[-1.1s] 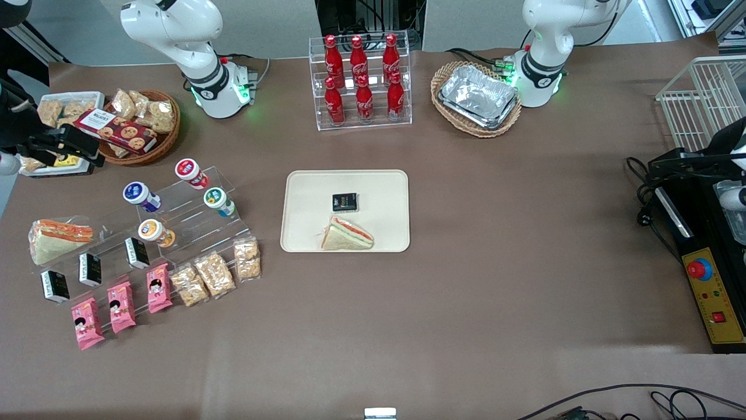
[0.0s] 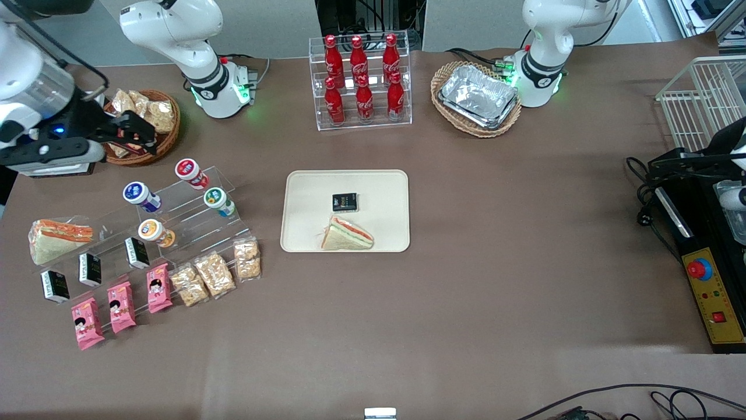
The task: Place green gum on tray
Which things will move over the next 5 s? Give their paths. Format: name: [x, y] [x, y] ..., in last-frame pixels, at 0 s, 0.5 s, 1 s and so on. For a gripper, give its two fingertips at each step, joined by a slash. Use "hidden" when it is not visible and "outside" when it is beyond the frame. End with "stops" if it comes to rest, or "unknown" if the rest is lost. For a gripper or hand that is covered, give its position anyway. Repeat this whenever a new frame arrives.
green-lidded gum bottle: [219, 202] [219, 202] [219, 202] [219, 202] [219, 202] [219, 202] [219, 202] [219, 202] [212, 199] [194, 182] [193, 157]
gripper: [109, 158]/[155, 151] [139, 164]/[181, 157] [166, 185]/[203, 176] [182, 198]/[216, 190] [194, 206]/[226, 198] [198, 206]/[230, 197] [201, 205]/[231, 197] [208, 205]/[227, 200] [199, 202]/[219, 197] [177, 181]/[200, 175] [176, 155]/[200, 150]

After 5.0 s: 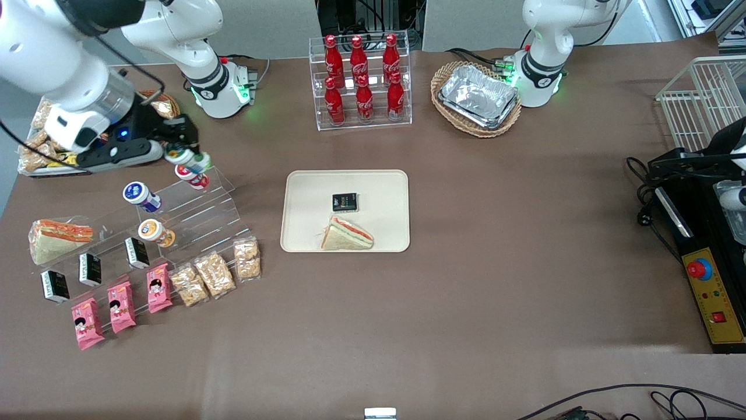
green-lidded gum bottle: [189, 157] [232, 151] [274, 168] [294, 176] [298, 186] [303, 186] stops
gripper: [172, 157]/[196, 152] [217, 141]/[242, 139] [259, 164]/[281, 164] [284, 172]/[303, 173] [286, 182]/[304, 184] [295, 184]/[312, 185] [292, 182]/[319, 185] [292, 180]/[320, 183] [282, 155]/[316, 157] [244, 122]/[285, 123] [134, 146]/[179, 142]

